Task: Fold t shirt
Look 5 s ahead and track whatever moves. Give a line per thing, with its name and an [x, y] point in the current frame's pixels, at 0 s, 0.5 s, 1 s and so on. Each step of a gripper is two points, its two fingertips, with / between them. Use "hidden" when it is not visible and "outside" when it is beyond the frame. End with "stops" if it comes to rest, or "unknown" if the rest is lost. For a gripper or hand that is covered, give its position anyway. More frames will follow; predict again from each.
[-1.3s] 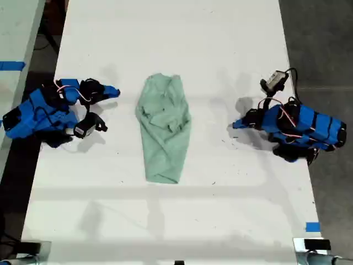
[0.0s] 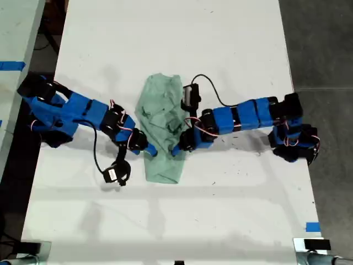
light green t-shirt: [164, 127] [163, 128] [161, 137] [159, 143] [158, 138] [157, 132] [157, 125] stops
robot's left gripper: [146, 155]/[156, 156] [157, 171]/[158, 171] [157, 175]/[157, 175] [150, 180]/[151, 180] [155, 135]/[155, 135] [152, 91]/[165, 89] [145, 94]/[161, 93] [111, 81]/[114, 78] [123, 129]/[124, 128] [123, 124]/[125, 126] [123, 124]/[125, 126]
robot's right gripper: [188, 148]/[176, 150] [185, 160]/[173, 162] [179, 171]/[178, 172] [173, 175]/[172, 175] [170, 142]/[169, 142] [170, 143]/[169, 144] [176, 145]/[175, 145] [213, 119]/[212, 119] [237, 142]/[231, 141] [236, 139]/[233, 142] [236, 139]/[234, 141]

